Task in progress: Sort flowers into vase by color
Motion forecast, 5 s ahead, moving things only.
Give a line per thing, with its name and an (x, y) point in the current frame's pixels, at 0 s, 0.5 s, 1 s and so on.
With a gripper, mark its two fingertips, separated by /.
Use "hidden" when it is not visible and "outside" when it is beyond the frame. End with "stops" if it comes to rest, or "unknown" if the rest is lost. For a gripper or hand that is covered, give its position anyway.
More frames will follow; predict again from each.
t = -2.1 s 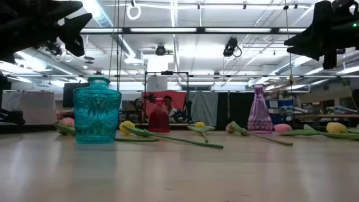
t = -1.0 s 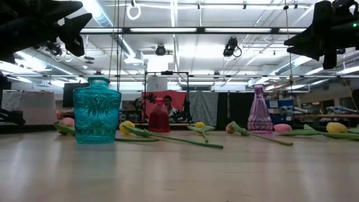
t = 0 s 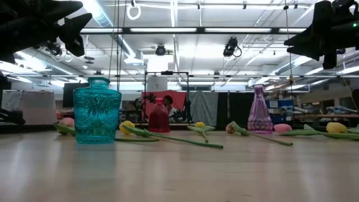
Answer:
pink tulip: (314, 132) (314, 132) (314, 132) (314, 132) (314, 132) (314, 132) (314, 132) (314, 132) (314, 132) (302, 129) (272, 99)
robot's left gripper: (91, 16)/(82, 5) (91, 16)/(82, 5) (91, 15)/(82, 5) (89, 10)/outside (89, 6)/outside (120, 27)/(119, 18) (137, 25)/(136, 17) (134, 32)/(131, 25) (133, 34)/(131, 27) (133, 38)/(131, 31) (133, 39)/(131, 32)
robot's right gripper: (284, 44)/(287, 50) (284, 44)/(287, 50) (284, 44)/(287, 50) (288, 27)/(291, 35) (288, 23)/(289, 32) (268, 27)/(271, 34) (274, 82)/(279, 84) (309, 108)/(316, 107) (319, 132)/(326, 130) (325, 140)/(327, 139) (276, 91)/(276, 92)

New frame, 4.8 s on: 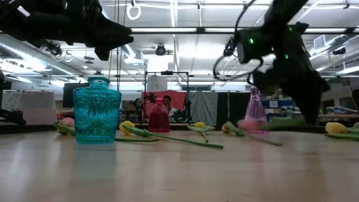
pink tulip: (283, 124) (255, 61) (239, 20) (241, 30) (243, 40) (245, 49) (244, 58) (243, 63) stops
robot's left gripper: (133, 39)/(131, 32) (133, 39)/(131, 32) (133, 39)/(131, 33) (133, 43)/(132, 36) (133, 44)/(132, 37) (133, 44)/(132, 38) (133, 46)/(132, 39) (133, 45)/(132, 39) (134, 44)/(132, 39) (134, 39)/(133, 34) (134, 38)/(133, 33)
robot's right gripper: (311, 120)/(312, 120) (238, 53)/(238, 53) (236, 20)/(236, 20) (240, 38)/(241, 38) (241, 47)/(242, 47) (245, 52)/(248, 54) (264, 53)/(268, 56) (314, 75)/(320, 78) (241, 66)/(244, 76) (186, 103)/(188, 107) (157, 119)/(164, 118)

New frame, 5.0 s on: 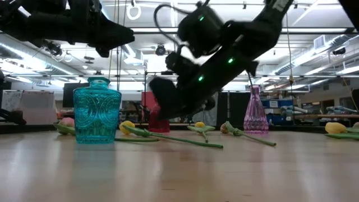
pink tulip: hidden hidden hidden hidden (160, 17) (188, 4) (210, 3) (227, 2) (229, 2) (217, 3) (188, 10)
robot's left gripper: (134, 38)/(133, 33) (134, 39)/(133, 34) (134, 40)/(133, 35) (136, 36)/(134, 30) (155, 35)/(154, 28) (180, 34)/(180, 25) (204, 22)/(205, 13) (208, 6)/outside outside outside (194, 30)/(194, 29)
robot's right gripper: (157, 119)/(164, 118) (157, 136)/(160, 136) (174, 123)/(174, 123) (200, 40)/(200, 40) (210, 30)/(210, 30) (210, 16)/(210, 16) (219, 9)/(219, 9) (239, 1)/(239, 1) (238, 5)/(238, 5) (235, 12)/(235, 14) (215, 35)/(217, 41)

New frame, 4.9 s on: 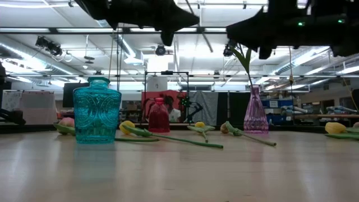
pink tulip: (190, 8) (183, 16) (184, 17) (191, 18) (198, 20) (226, 20) (262, 19) (269, 22) (265, 28) (258, 44) (260, 58)
robot's left gripper: (197, 22)/(197, 22) (187, 48)/(187, 48) (189, 46)/(189, 46) (204, 47)/(204, 47) (201, 52)/(202, 51) (189, 41)/(191, 38) (172, 42)/(173, 39) (163, 46)/(163, 43) (161, 49)/(161, 45) (160, 54)/(160, 50) (159, 58)/(160, 55)
robot's right gripper: (224, 30)/(226, 37) (193, 10)/(195, 17) (192, 4)/(194, 11) (192, 6)/(194, 11) (193, 14)/(194, 15) (224, 12)/(224, 13) (257, 12)/(257, 12) (266, 19)/(267, 20) (261, 26)/(262, 26) (251, 43)/(253, 44) (259, 67)/(265, 70)

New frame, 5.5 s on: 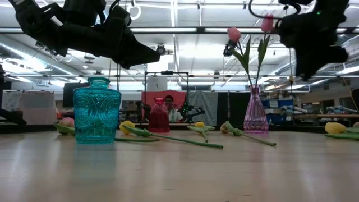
pale pink tulip: (357, 128) (357, 128) (356, 128) (350, 125) (325, 115) (253, 80) (188, 42) (142, 18) (121, 17) (128, 29) (127, 30)
pale pink tulip: (243, 134) (243, 134) (243, 134) (243, 134) (243, 134) (243, 134) (227, 133) (217, 132) stops
yellow tulip: (347, 132) (347, 132) (347, 132) (340, 133) (326, 134) stops
robot's left gripper: (159, 58)/(160, 55) (160, 52)/(161, 50) (160, 50)/(161, 49) (160, 51)/(161, 50) (160, 54)/(161, 53) (154, 36)/(152, 34) (151, 63)/(152, 61) (141, 32)/(138, 26) (140, 39)/(137, 34) (128, 49)/(125, 45) (95, 88)/(89, 84)
robot's right gripper: (299, 77)/(306, 82) outside outside outside outside (260, 95)/(260, 96) (176, 40)/(176, 40) outside outside (123, 22)/(124, 26) (156, 25)/(156, 34)

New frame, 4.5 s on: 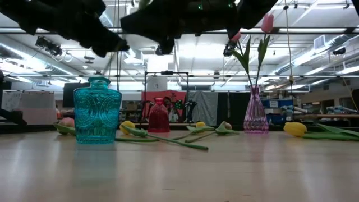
pale pink tulip: (98, 132) (98, 132) (98, 132) (103, 133) (101, 132) (122, 108) (146, 91) (160, 103) (163, 104) (165, 105) (169, 108)
teal glass vase: (97, 112) (97, 112) (97, 112) (110, 112) stops
robot's left gripper: (128, 49)/(125, 45) (95, 88)/(89, 84) (88, 124)/(80, 126) (94, 135)/(84, 139) (90, 136)/(89, 136) (114, 102)/(114, 102) (141, 95)/(141, 95) (151, 108)/(151, 108) (155, 104)/(155, 104) (155, 104)/(155, 104) (157, 101)/(157, 101)
robot's right gripper: (123, 22)/(124, 26) (156, 25)/(156, 34) (206, 60)/(204, 67) (201, 53)/(201, 63) (202, 53)/(201, 63) (194, 53)/(195, 60) (178, 28)/(180, 35) (166, 62)/(170, 66) (174, 87)/(178, 89) (185, 102)/(189, 104) (188, 105)/(189, 105)

